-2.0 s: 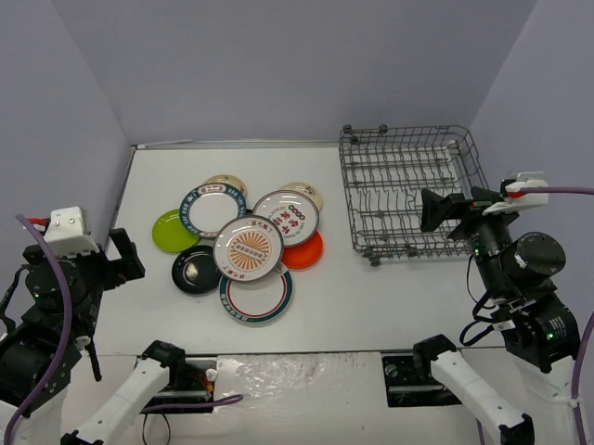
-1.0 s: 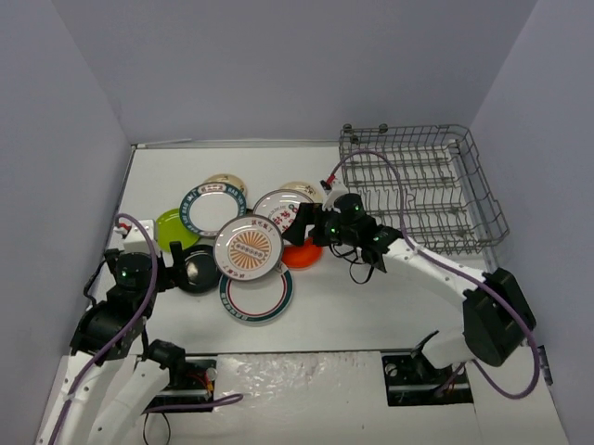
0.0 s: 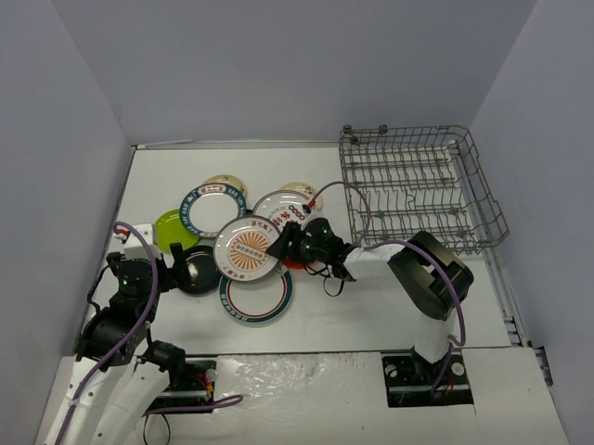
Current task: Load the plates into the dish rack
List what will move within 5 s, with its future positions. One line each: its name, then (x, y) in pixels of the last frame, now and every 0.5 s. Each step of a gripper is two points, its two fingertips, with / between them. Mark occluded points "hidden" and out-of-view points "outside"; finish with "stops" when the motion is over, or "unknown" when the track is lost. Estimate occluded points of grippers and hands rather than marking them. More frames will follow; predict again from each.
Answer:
white plate with orange sunburst: (248, 248) (244, 250) (248, 226) (423, 145) (452, 163) (470, 148) (478, 162) (477, 172) (471, 173) stops
robot's right gripper: (270, 251)/(281, 253) (272, 251)/(272, 251) (281, 215)/(281, 215) (446, 150)/(446, 150) (473, 161)/(473, 161) (494, 147)/(494, 147) (501, 157)/(501, 157) (496, 170)/(496, 169) (488, 173)/(491, 173) (473, 176)/(498, 174) (470, 142)/(503, 145)

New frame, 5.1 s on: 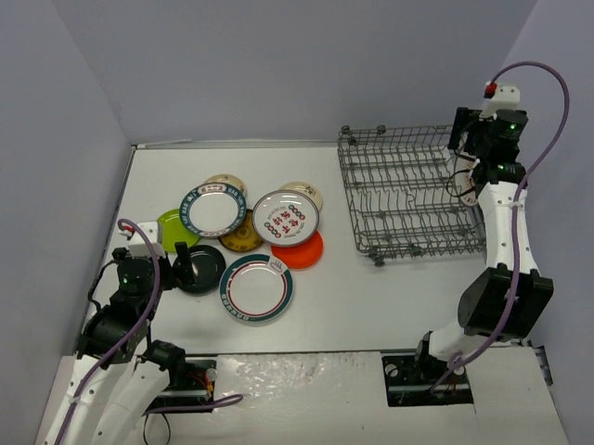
white plate with teal and red rings: (256, 288) (256, 288) (256, 288) (256, 289) (256, 291) (278, 278) (365, 188) (438, 167) (454, 166) (459, 168) (462, 170)
robot's right gripper: (459, 133)/(493, 135) (304, 231)/(329, 227) (289, 282)/(310, 283) (277, 281)/(295, 283) (287, 289)/(289, 289) (297, 281)/(297, 281) (388, 186)/(388, 186) (462, 159)/(462, 159) (479, 145)/(479, 145) (477, 155)/(477, 155) (479, 156)/(479, 156)

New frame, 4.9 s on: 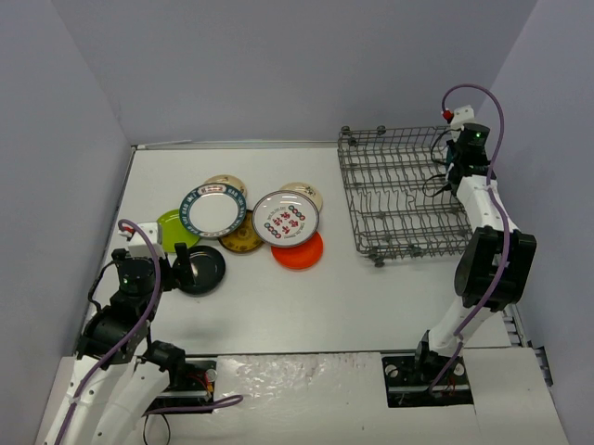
white plate with red characters: (285, 219) (285, 219) (285, 219) (285, 219) (285, 219) (285, 219) (285, 219) (285, 219) (285, 218) (284, 217) (285, 204)
robot's right gripper: (479, 157)/(479, 157) (483, 154)/(483, 154) (479, 163)/(479, 163) (473, 167)/(476, 167) (463, 167)/(483, 164) (456, 135)/(489, 137) (317, 210)/(339, 215) (294, 232)/(311, 242) (296, 234)/(309, 245) (295, 230)/(302, 237) (299, 226)/(299, 226)

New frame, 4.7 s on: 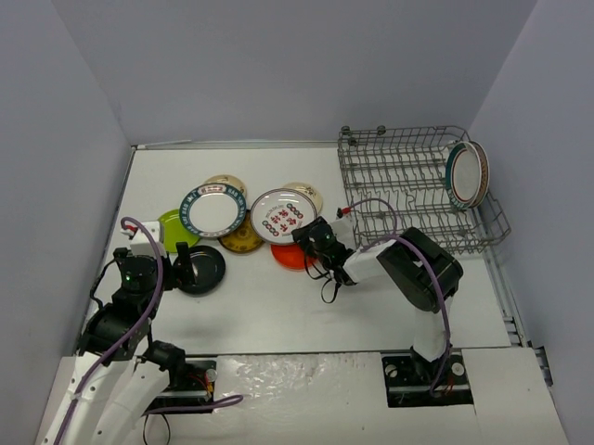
white plate with red characters: (283, 216) (285, 197) (331, 180) (440, 164) (457, 164) (453, 172) stops
robot's left gripper: (152, 260)/(189, 257) (152, 260)/(189, 257) (152, 260)/(189, 257) (153, 260)/(190, 257) (155, 260)/(192, 258) (157, 260)/(194, 258) (158, 260)/(195, 258) (158, 260)/(195, 258) (161, 261)/(196, 252) (194, 241)/(214, 219) (201, 239)/(214, 213)
robot's right gripper: (297, 231)/(300, 235) (301, 223)/(301, 223) (352, 167)/(352, 167) (474, 159)/(474, 160) (472, 159)/(472, 159) (469, 164)/(469, 164) (468, 172)/(468, 172) (457, 169)/(472, 169) (447, 140)/(481, 147) (376, 193)/(401, 197) (364, 206)/(389, 204)

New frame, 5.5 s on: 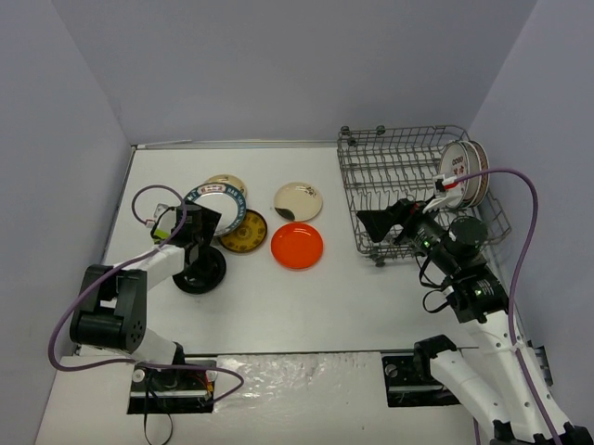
white plate with lettered teal rim: (213, 210) (217, 203) (218, 196) (238, 188) (268, 191) (292, 197) (312, 197) (423, 151) (439, 158) (444, 162) (443, 166)
robot's left gripper: (206, 239)/(216, 215) (211, 227)/(213, 223) (207, 221)/(207, 221) (211, 205)/(211, 205) (241, 211)/(241, 211) (246, 216)/(246, 216) (225, 239)/(245, 226) (168, 254)/(202, 249) (161, 259)/(197, 255) (157, 259)/(192, 254) (156, 259)/(192, 254)
robot's right gripper: (360, 211)/(385, 207) (360, 214)/(386, 208) (358, 217)/(384, 211) (339, 206)/(362, 202) (308, 207)/(327, 203) (311, 202)/(311, 202) (340, 201)/(340, 201) (439, 158)/(440, 158) (455, 157)/(455, 157) (465, 160)/(465, 159) (458, 164)/(458, 164)

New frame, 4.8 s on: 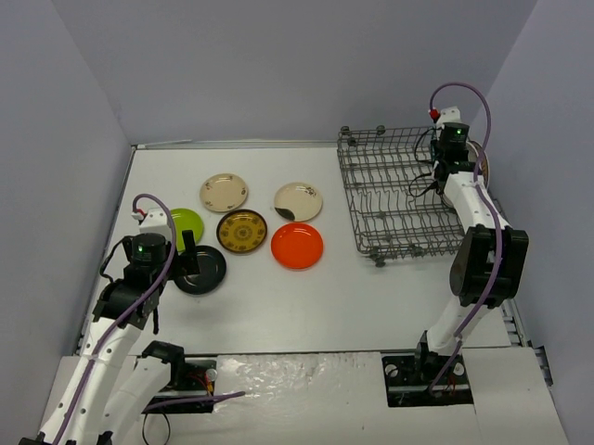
white plate with lettered teal rim: (443, 163) (444, 169) (446, 174) stops
small black plate: (199, 270) (199, 270) (199, 270) (199, 270) (199, 270) (199, 270) (199, 270) (199, 270) (200, 270) (200, 273) (207, 246)
robot's left gripper: (156, 259)/(192, 254) (157, 259)/(192, 254) (159, 258)/(194, 254) (159, 258)/(194, 254) (160, 258)/(195, 254) (166, 274)/(197, 259) (175, 305)/(195, 279) (184, 296)/(192, 277) (186, 290)/(188, 286) (184, 291)/(184, 291) (190, 260)/(190, 260)
robot's right gripper: (460, 161)/(460, 161) (458, 169)/(458, 169) (457, 176)/(458, 176) (447, 176)/(463, 176) (451, 152)/(487, 155) (369, 181)/(399, 181) (349, 229)/(371, 225) (340, 242)/(360, 234) (338, 243)/(358, 236) (335, 246)/(355, 239) (295, 251)/(315, 245)

